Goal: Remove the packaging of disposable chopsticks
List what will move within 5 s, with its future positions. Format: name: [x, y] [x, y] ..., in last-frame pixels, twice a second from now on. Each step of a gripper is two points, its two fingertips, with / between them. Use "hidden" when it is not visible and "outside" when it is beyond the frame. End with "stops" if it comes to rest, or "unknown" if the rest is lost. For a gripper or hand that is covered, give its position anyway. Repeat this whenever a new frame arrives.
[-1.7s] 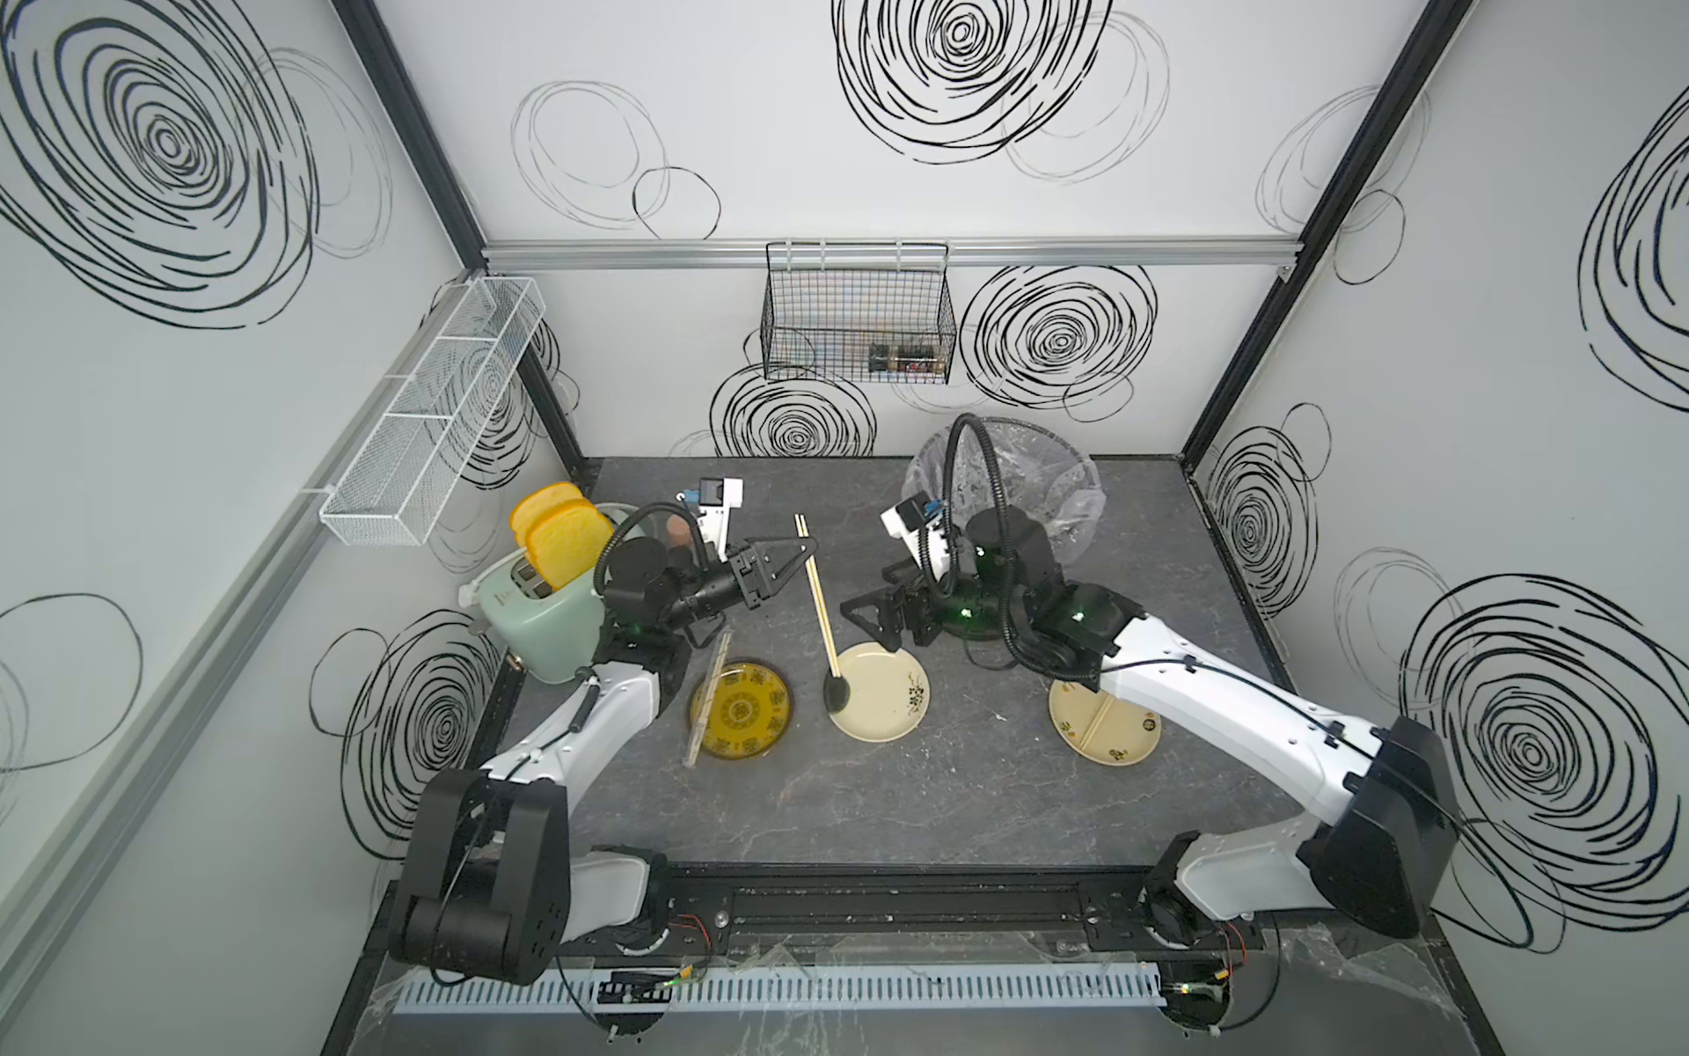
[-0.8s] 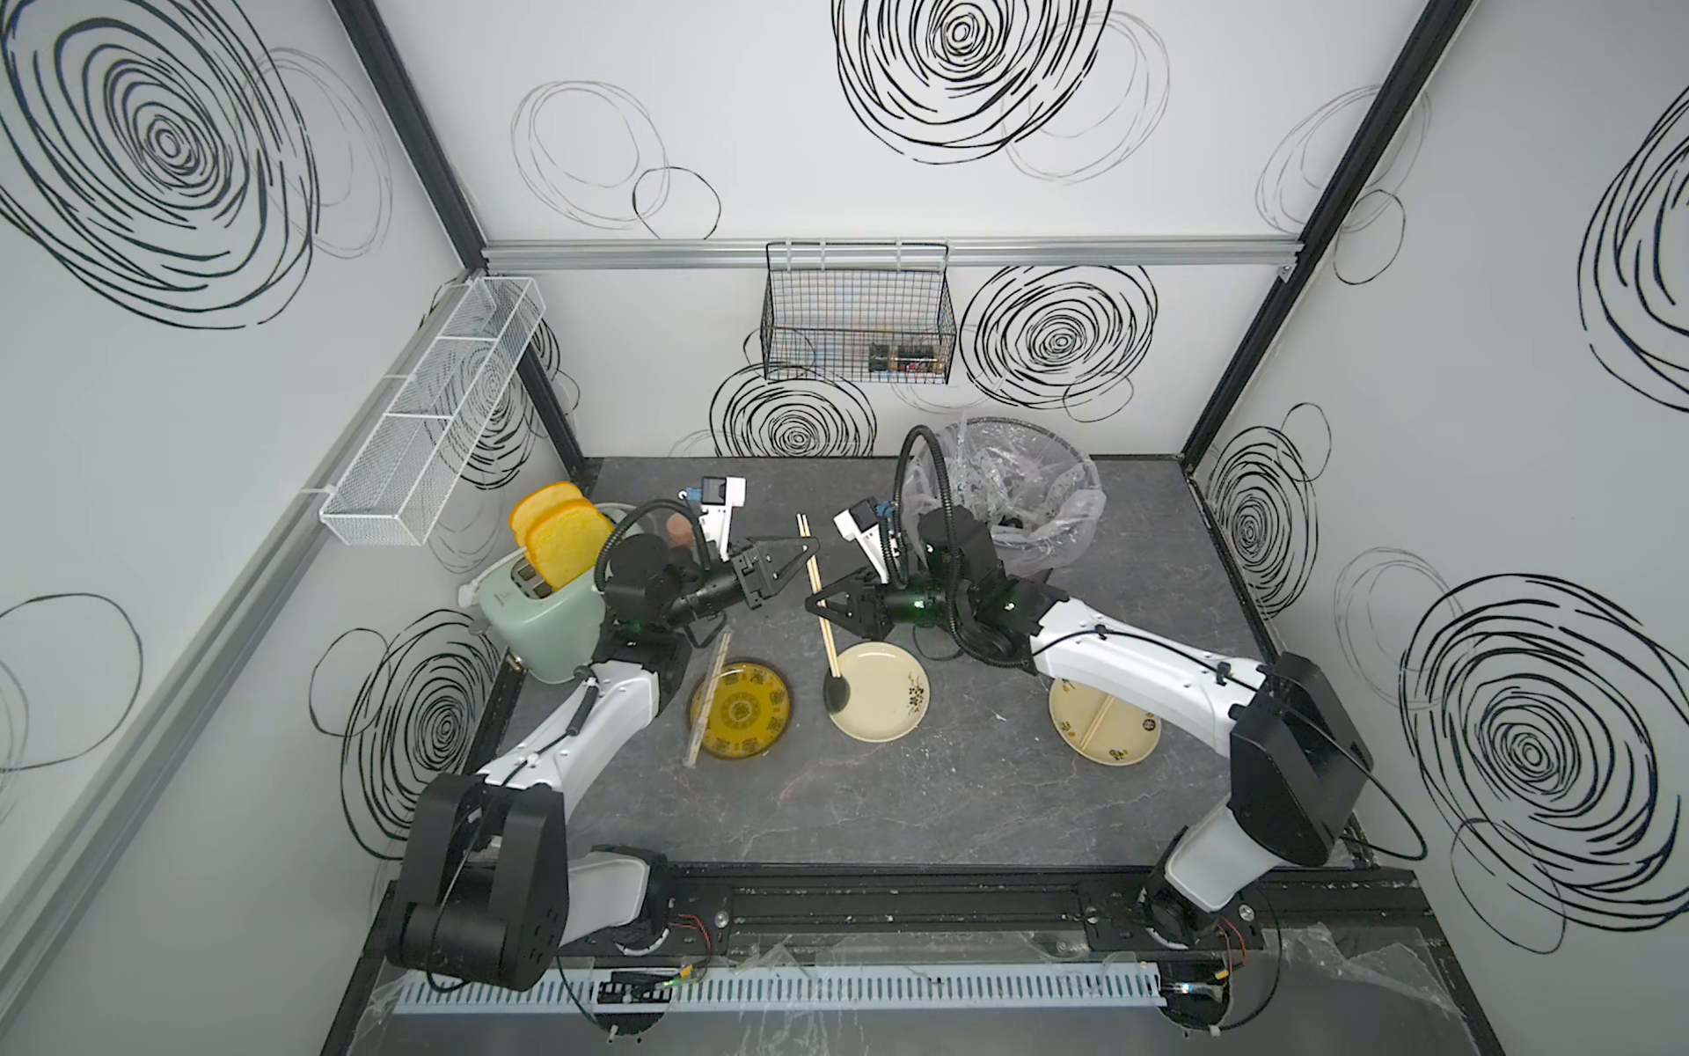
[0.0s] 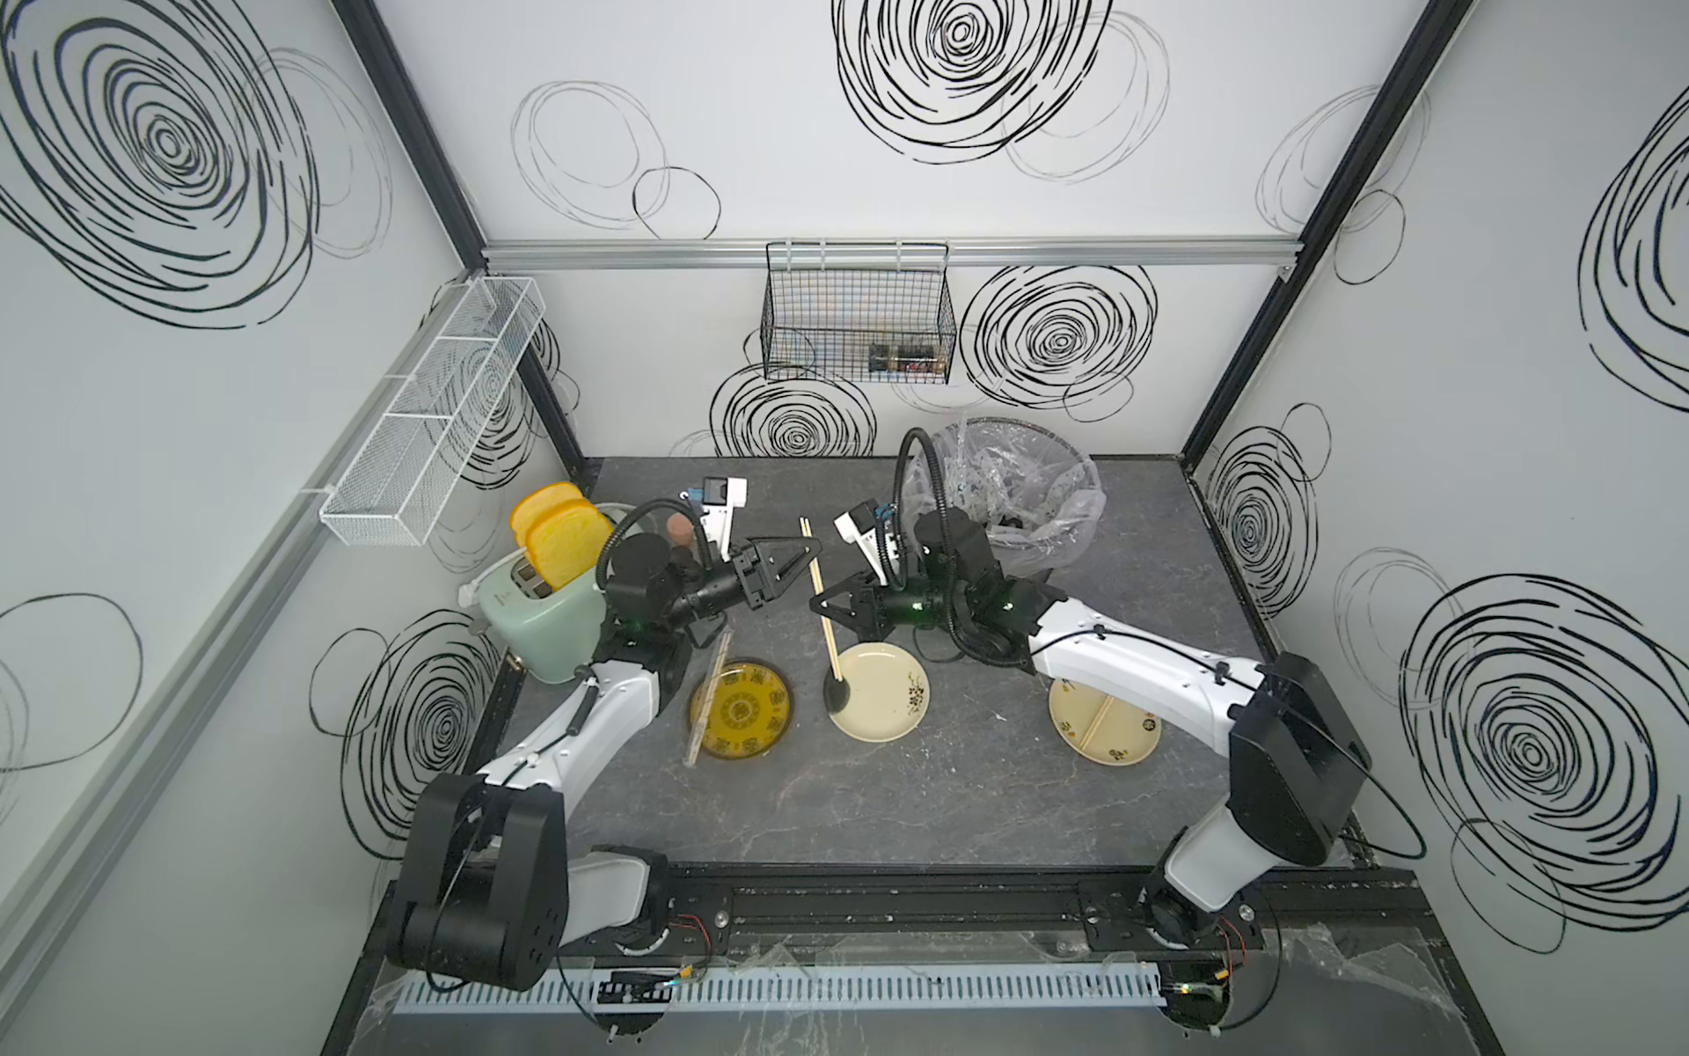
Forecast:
pair of wooden chopsticks: [821, 597] [864, 638] [887, 674] [884, 687] [891, 696] [894, 702] [890, 702] [887, 698] stops
robot's right gripper: [813, 603]/[814, 602] [867, 644]/[869, 643] [877, 678]/[879, 678] [877, 690]/[879, 689] [884, 699]/[886, 698] [888, 704]/[890, 703] [885, 710]/[887, 709] [871, 695]/[873, 695] [880, 694]/[882, 693] stops

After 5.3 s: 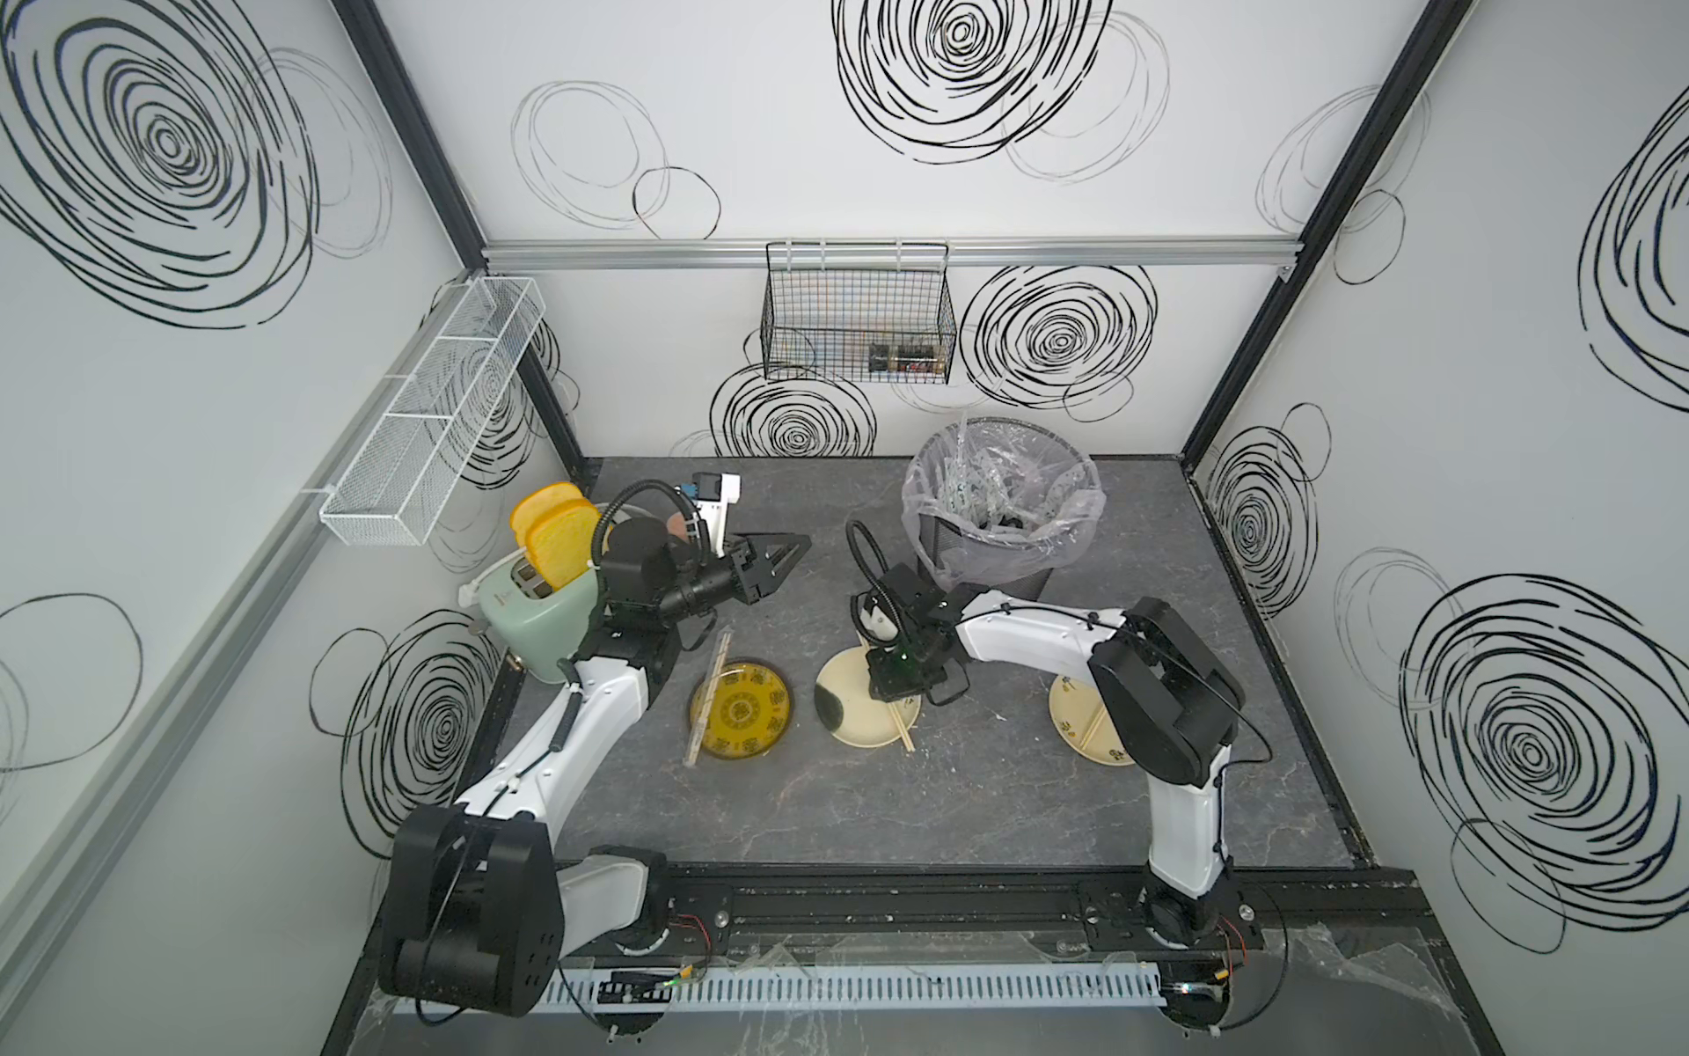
pair of wooden chopsticks: [707, 694] [707, 694] [707, 694] [707, 694] [707, 694] [707, 694] [707, 694] [711, 695] [734, 700] [738, 695] [751, 661]
clear plastic chopstick wrapper: [707, 697] [707, 697] [707, 697] [707, 697] [707, 697] [707, 697] [707, 697] [711, 698] [734, 702] [738, 698] [751, 666]
robot's left gripper: [796, 539]/[809, 542] [796, 539]/[809, 542] [796, 539]/[809, 542] [791, 538]/[805, 541] [726, 558]/[754, 557] [735, 648]/[769, 647] [701, 678]/[734, 674] [705, 688]/[735, 683] [728, 694]/[756, 690] [734, 696]/[745, 694] [748, 673]/[754, 672]
robot's right gripper: [874, 693]/[889, 689] [872, 689]/[895, 683] [865, 677]/[897, 668] [857, 667]/[890, 646] [845, 681]/[871, 649] [832, 747]/[850, 705] [827, 749]/[846, 709] stops

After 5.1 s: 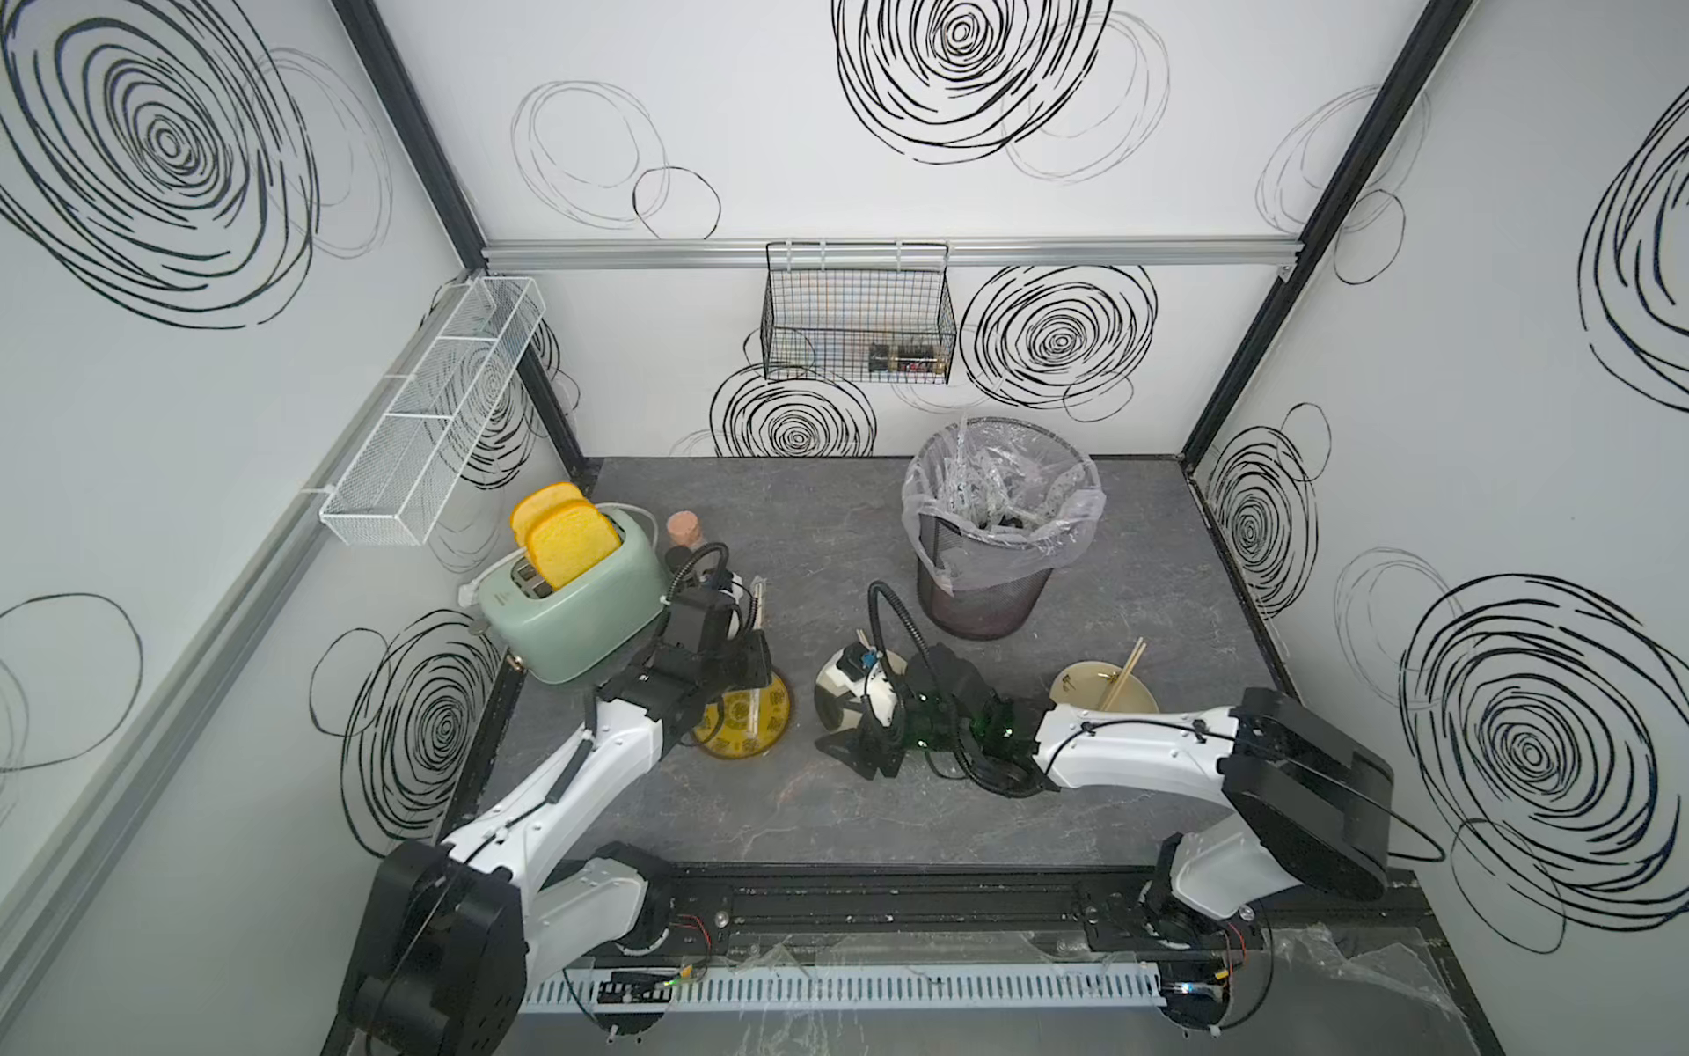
pair of wooden chopsticks: [755, 652] [786, 564] [800, 540] [802, 541] [802, 539] [804, 566] [804, 588] [804, 604] [810, 614] [826, 593] [844, 567]
clear plastic chopstick wrapper: [755, 657] [786, 568] [800, 543] [802, 544] [802, 544] [804, 571] [805, 595] [806, 612] [813, 624] [827, 608] [844, 581]
robot's left gripper: [758, 649]/[764, 648] [802, 535]/[807, 535] [805, 536]/[809, 537] [811, 533]/[814, 534] [811, 534]/[814, 535] [792, 526]/[808, 531] [800, 526]/[803, 528] [805, 552]/[806, 553] [814, 570]/[816, 570] [837, 606]/[843, 611] [819, 539]/[837, 550]
robot's right gripper: [817, 744]/[838, 704] [879, 606]/[904, 578] [836, 599]/[857, 576] [808, 603]/[823, 582] [791, 594]/[794, 591] [800, 620]/[801, 619] [797, 643]/[798, 642] [808, 656]/[809, 654] [816, 670]/[816, 669] [823, 649]/[823, 647] [831, 625]/[832, 623]

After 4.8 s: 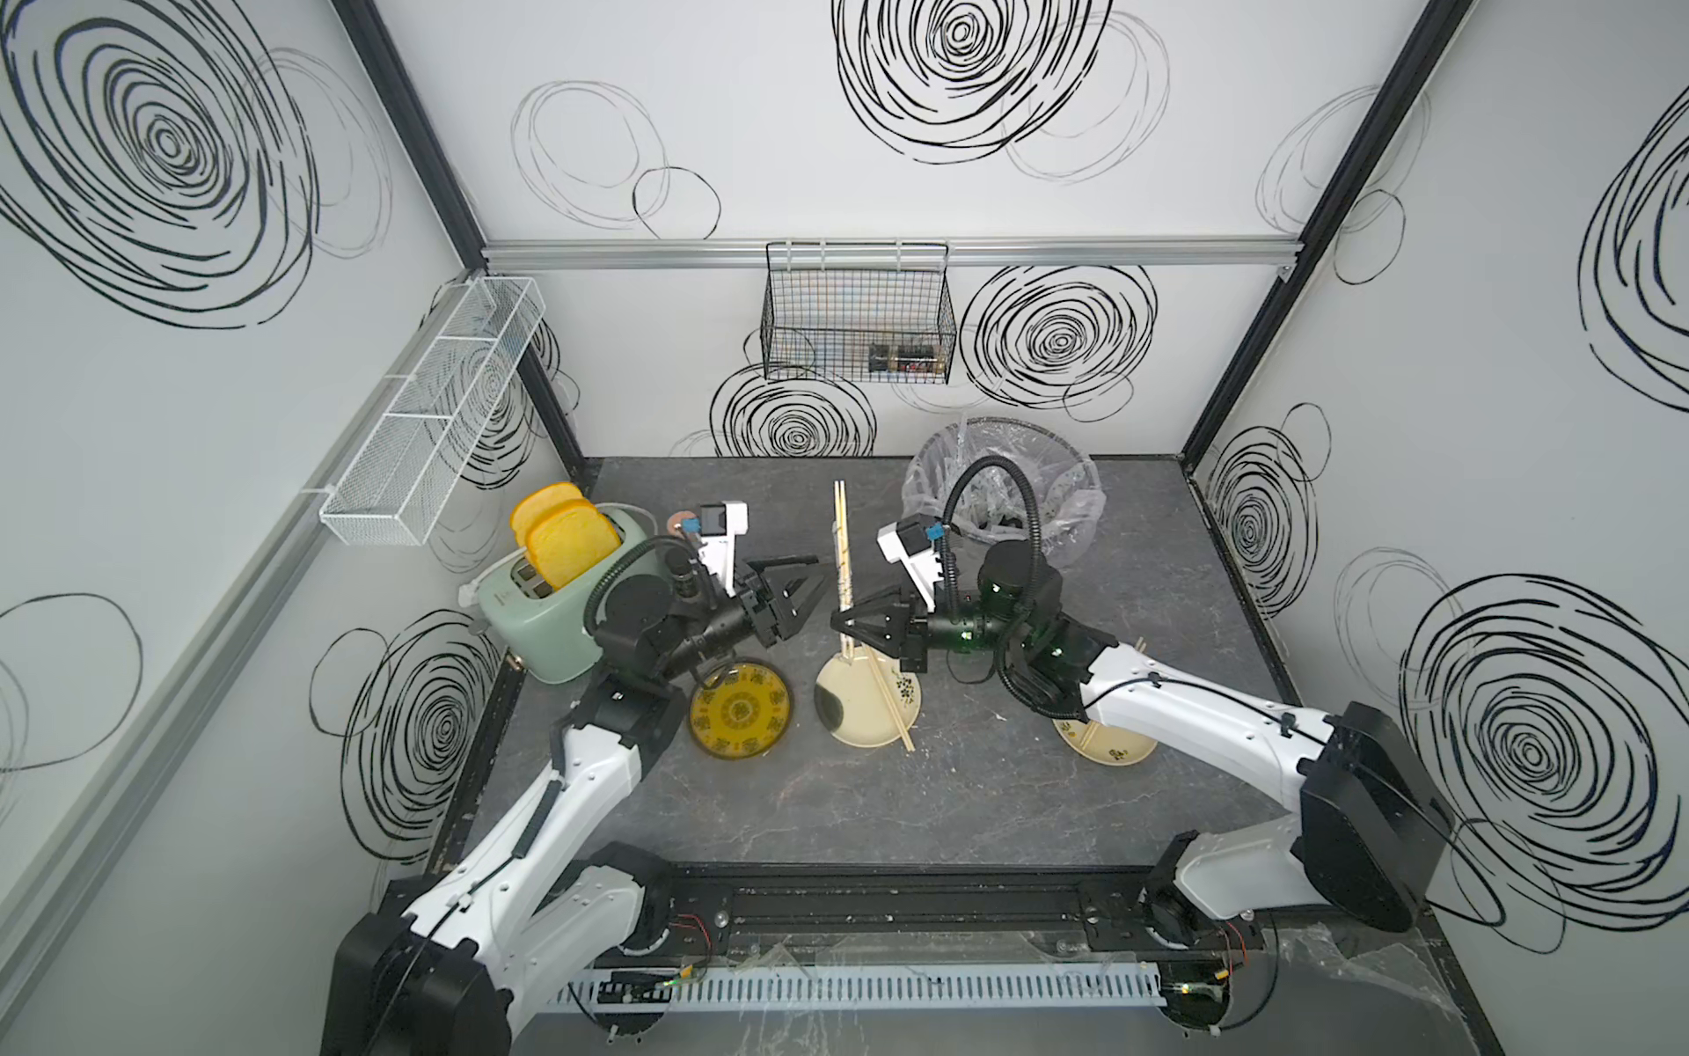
pair of wooden chopsticks: [844, 565] [844, 572] [842, 578] [841, 590] [839, 579] [834, 582] [815, 571] [776, 543] [736, 578] [745, 658] [739, 684]
clear plastic chopstick wrapper: [844, 578] [844, 586] [845, 603] [846, 625] [841, 605] [839, 612] [835, 631] [851, 675] [979, 459] [1011, 389] [982, 464]
robot's left gripper: [818, 561]/[836, 571] [831, 528]/[843, 535] [850, 563]/[851, 565] [852, 601]/[854, 603] [822, 528]/[839, 543] [840, 531]/[840, 531] [817, 519]/[818, 520] [770, 486]/[771, 486] [725, 528]/[727, 527] [745, 611]/[747, 611] [738, 627]/[743, 625]
robot's right gripper: [831, 622]/[832, 620] [832, 630]/[832, 628] [833, 633]/[834, 632] [835, 644]/[836, 643] [830, 636]/[830, 634] [829, 640]/[830, 638] [841, 670]/[842, 668] [877, 736]/[877, 736] [980, 540]/[981, 539] [1012, 482]/[1014, 482] [985, 493]/[1015, 489]

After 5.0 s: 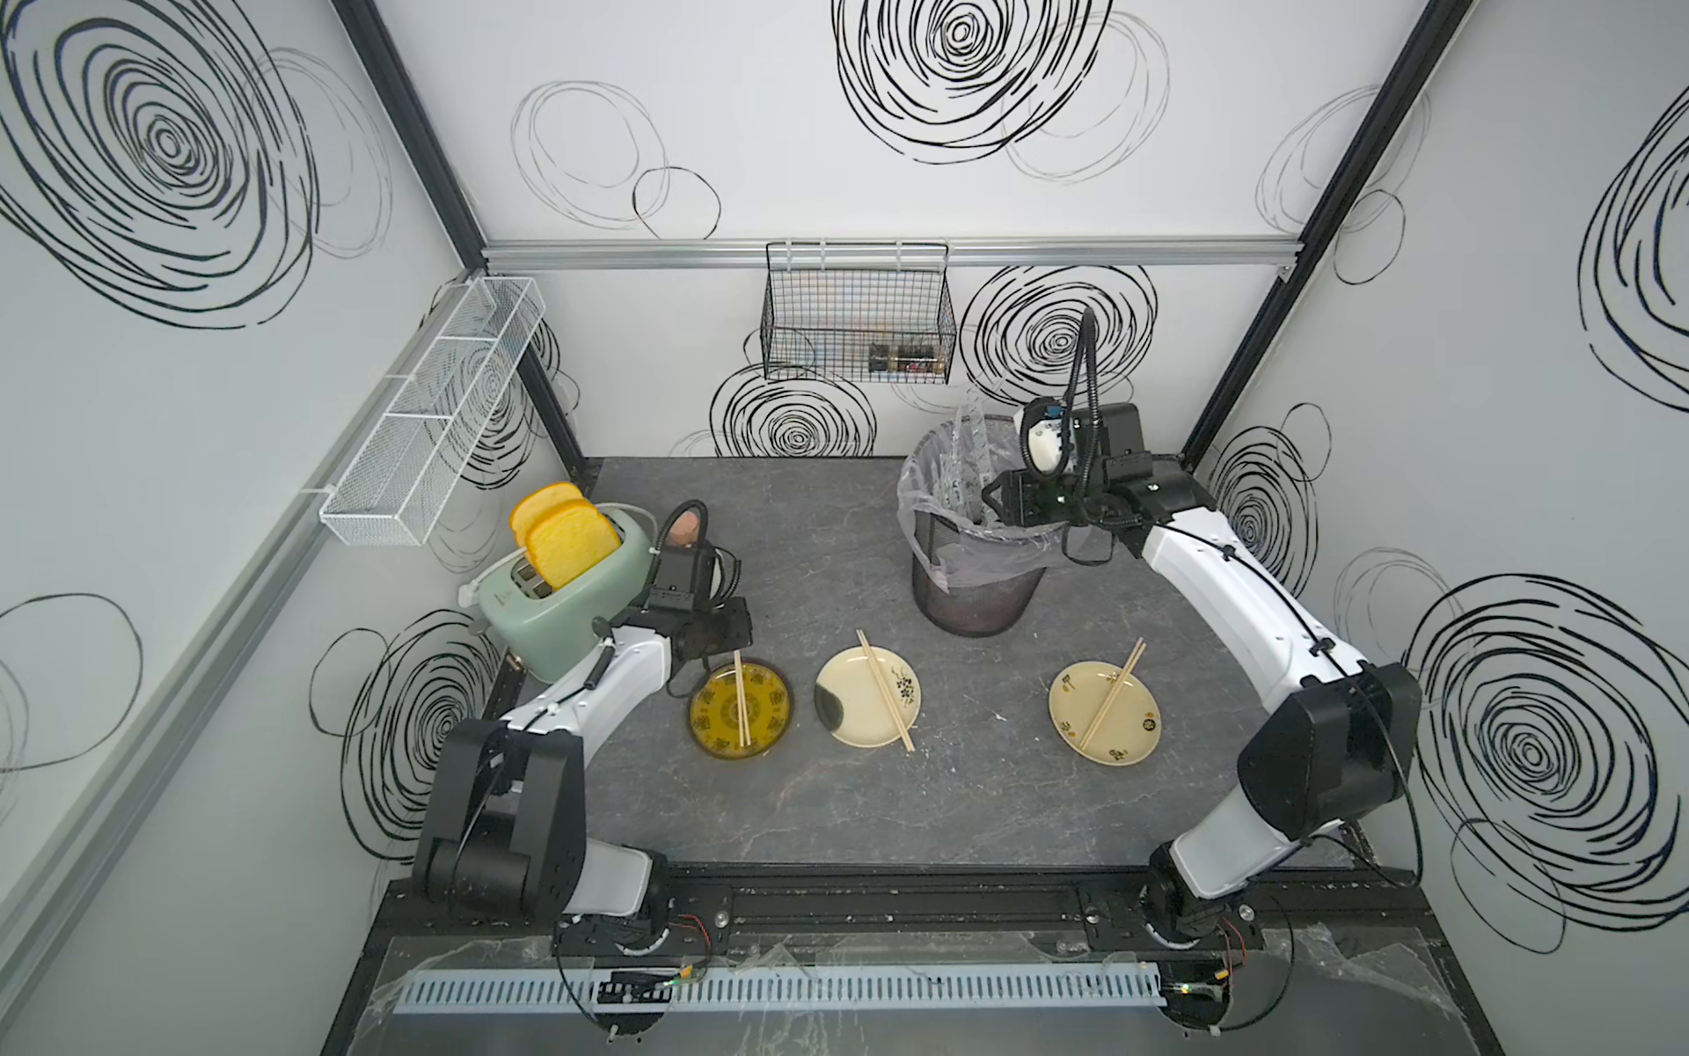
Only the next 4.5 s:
robot's left gripper: [738, 627]/[743, 626] [732, 631]/[747, 628] [722, 634]/[752, 627] [727, 682]/[784, 672] [735, 693]/[782, 688] [747, 685]/[765, 684] [753, 690]/[760, 690] [751, 712]/[757, 711] [746, 705]/[766, 703] [723, 686]/[771, 684]
robot's right gripper: [986, 494]/[1015, 490] [1032, 456]/[1075, 451] [1061, 553]/[1103, 558] [1079, 592]/[1120, 603] [1074, 600]/[1113, 610] [1071, 599]/[1111, 608] [1069, 602]/[1108, 612] [1074, 604]/[1115, 616] [1099, 617]/[1147, 627] [1082, 625]/[1137, 625]

